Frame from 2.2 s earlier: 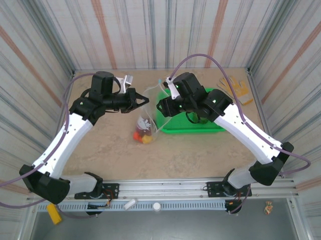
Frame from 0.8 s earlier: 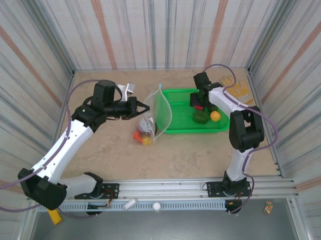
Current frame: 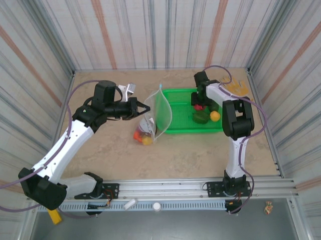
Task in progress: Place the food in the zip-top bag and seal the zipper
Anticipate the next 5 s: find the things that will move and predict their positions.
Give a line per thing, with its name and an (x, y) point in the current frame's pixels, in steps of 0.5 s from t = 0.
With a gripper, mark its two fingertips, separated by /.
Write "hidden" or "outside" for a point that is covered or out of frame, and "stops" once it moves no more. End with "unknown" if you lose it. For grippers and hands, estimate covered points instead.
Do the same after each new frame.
pinkish-red round fruit: (199, 104) (194, 97) (179, 94) (159, 104) (161, 110) (155, 131) (154, 132) (153, 133) (153, 134) stops
robot's right gripper: (194, 103)/(204, 103) (188, 93)/(198, 94) (173, 91)/(183, 89) (153, 104)/(162, 100) (155, 110)/(165, 106) (154, 110)/(168, 105) (157, 102)/(170, 97) (190, 100)/(204, 101) (192, 111)/(208, 112) (192, 115)/(207, 117) (190, 114)/(204, 115)

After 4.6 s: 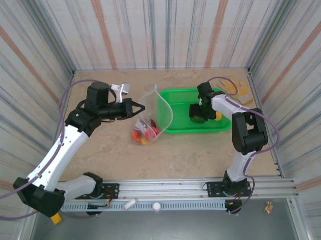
clear zip-top bag: (152, 116) (152, 116) (153, 116) (154, 116) (153, 116) (153, 116) (153, 116) (154, 116) (146, 112) (141, 110) (143, 112)
ridged green vegetable: (198, 117) (197, 114) (180, 110) (164, 106) (156, 107) (156, 111) (157, 114) (158, 116) (151, 113) (136, 120) (137, 121)
purple cabbage: (141, 130) (141, 130) (141, 130) (141, 130) (141, 129) (141, 129) (141, 129) (141, 129) (137, 130) (133, 128) (134, 128)
dark red sweet potato: (151, 125) (151, 125) (152, 125) (152, 125) (152, 124) (152, 124) (152, 124) (152, 124) (147, 121) (145, 118) (146, 119)
robot's left gripper: (144, 108)/(144, 108) (144, 108)/(144, 108) (146, 109)/(146, 109) (146, 104)/(147, 104) (146, 104)/(146, 104) (146, 101)/(146, 101) (146, 101)/(146, 101) (146, 101)/(146, 101) (132, 98)/(132, 98) (130, 100)/(131, 100) (133, 101)/(134, 101)
robot's right gripper: (191, 115)/(206, 116) (190, 111)/(205, 113) (184, 91)/(199, 91) (155, 104)/(166, 98) (151, 109)/(165, 106) (151, 112)/(167, 105) (151, 112)/(169, 104) (153, 108)/(167, 102) (175, 97)/(180, 96) (198, 103)/(212, 103) (210, 111)/(223, 114)

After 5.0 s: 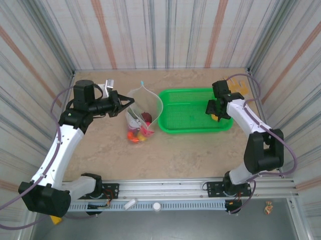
clear zip-top bag: (143, 112) (143, 113) (146, 115) (149, 118) stops
pinkish-red round fruit: (147, 130) (147, 130) (148, 130) (149, 131) (151, 134) stops
yellow-orange fruit: (217, 116) (217, 116) hidden hidden (199, 95) (167, 107) (152, 117) (145, 124) (136, 130) stops
purple cabbage: (134, 128) (134, 128) (136, 129) (138, 130) (139, 130) (139, 130) stops
dark red sweet potato: (146, 119) (146, 119) (149, 120) (151, 121) (153, 124) stops
robot's left gripper: (134, 101)/(134, 101) (134, 102)/(134, 102) (135, 103)/(135, 103) (144, 108)/(144, 108) (150, 107)/(150, 107) (149, 105)/(149, 105) (149, 105)/(149, 105) (149, 105)/(149, 105) stops
robot's right gripper: (210, 111)/(223, 114) (210, 114)/(223, 117) (208, 115)/(217, 116) (206, 111)/(216, 112) (192, 98)/(202, 98) (158, 110)/(166, 106) (151, 117)/(161, 113) (149, 117)/(162, 112) (155, 108)/(167, 102) (187, 98)/(201, 98) (201, 104)/(215, 106)

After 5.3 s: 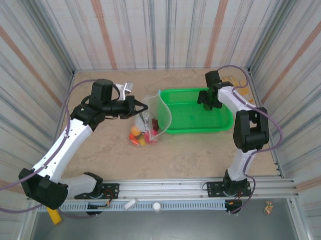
green plastic basket: (195, 110) (195, 110) (195, 110) (195, 110) (195, 110) (195, 110) (195, 110) (195, 110) (195, 110) (194, 104) (192, 89)
dark green avocado: (210, 104) (210, 104) (209, 103) (188, 103) (167, 104) (152, 108) (153, 120) (154, 125) stops
robot's right gripper: (201, 101)/(214, 104) (203, 105)/(214, 108) (203, 102)/(211, 104) (185, 93)/(194, 94) (160, 100)/(167, 96) (148, 117)/(154, 112) (148, 121)/(160, 113) (166, 107)/(172, 104) (194, 128)/(194, 128) (197, 130)/(199, 130) (189, 104)/(197, 105)

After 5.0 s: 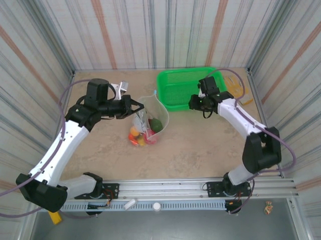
clear zip-top bag: (148, 119) (150, 119) (152, 119) (154, 121) (158, 126) (160, 131) (163, 136) (163, 136) (153, 140) (154, 142) (154, 142)
pinkish-red round fruit: (150, 136) (150, 136) (150, 136) (154, 136) (164, 133) (167, 134) (168, 135) (169, 135) (165, 128) (165, 130) (165, 132)
ridged green vegetable: (141, 119) (143, 119) (144, 119) (144, 118) (142, 118) (145, 121) (150, 126) (150, 127) (138, 151) (141, 155) (140, 155)
yellow-orange fruit: (135, 131) (136, 132) (137, 132) (137, 133) hidden hidden hidden hidden (157, 147) (159, 148) (159, 149)
dark green avocado: (156, 125) (156, 125) (157, 125) (156, 127) (155, 130) hidden hidden hidden (145, 147) (147, 149) (148, 149)
dark red sweet potato: (151, 125) (151, 125) (151, 125) (152, 124) (155, 122) hidden hidden hidden (152, 136) stops
robot's left gripper: (143, 107)/(143, 107) (147, 107)/(148, 107) (148, 106)/(148, 106) (142, 102)/(146, 101) (132, 94)/(137, 96) (151, 119)/(156, 129) (155, 128)/(156, 131) (156, 130)/(156, 130) stops
robot's right gripper: (189, 104)/(198, 105) (159, 106)/(169, 102) (159, 100)/(163, 97) (155, 91)/(155, 91) (150, 100)/(150, 100) (156, 125)/(156, 125) (159, 130)/(159, 130) (160, 131)/(160, 131) (165, 128)/(165, 121) (158, 131)/(158, 122) (157, 127)/(157, 126)

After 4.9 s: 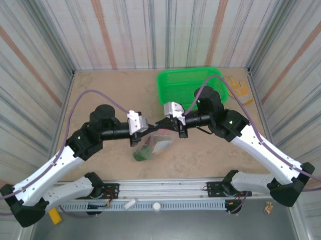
clear zip-top bag: (154, 142) (154, 142) (158, 140) (156, 138) (154, 135) (148, 128) (138, 119) (133, 113) stops
pinkish-red round fruit: (165, 131) (167, 133) (169, 134) (166, 135) (163, 136) (157, 132) (148, 123) (143, 119) stops
ridged green vegetable: (140, 155) (140, 154) (138, 150) (137, 152) (136, 154) (130, 147) (122, 134) (116, 126) stops
yellow-orange fruit: (159, 149) (158, 150) (156, 152) (155, 154) (153, 155) (147, 145) (137, 128) (131, 118) stops
dark green avocado: (147, 149) (152, 148) (161, 145) hidden hidden hidden hidden hidden hidden hidden hidden
orange-red tomato: hidden hidden hidden hidden (159, 156) (153, 150) (143, 140) (136, 133) stops
dark red sweet potato: (153, 138) (153, 139) (154, 137) (151, 138) (149, 139) (142, 132) (134, 119) (128, 110) (128, 109) stops
robot's left gripper: (158, 129)/(158, 129) (156, 128)/(156, 129) (148, 124)/(148, 125) (136, 117)/(136, 117) (133, 115)/(133, 115) (124, 110)/(124, 110) (102, 102)/(103, 102) (111, 100)/(119, 98) (94, 88)/(113, 84) (90, 116)/(108, 113) (98, 115)/(114, 115)
robot's right gripper: (157, 126)/(157, 126) (158, 128)/(158, 127) (163, 127)/(163, 126) (173, 125)/(173, 124) (188, 116)/(188, 116) (192, 116)/(201, 110) (189, 116)/(198, 108) (190, 112)/(202, 103) (187, 117)/(204, 104) (207, 112)/(226, 109) (213, 114)/(230, 114)

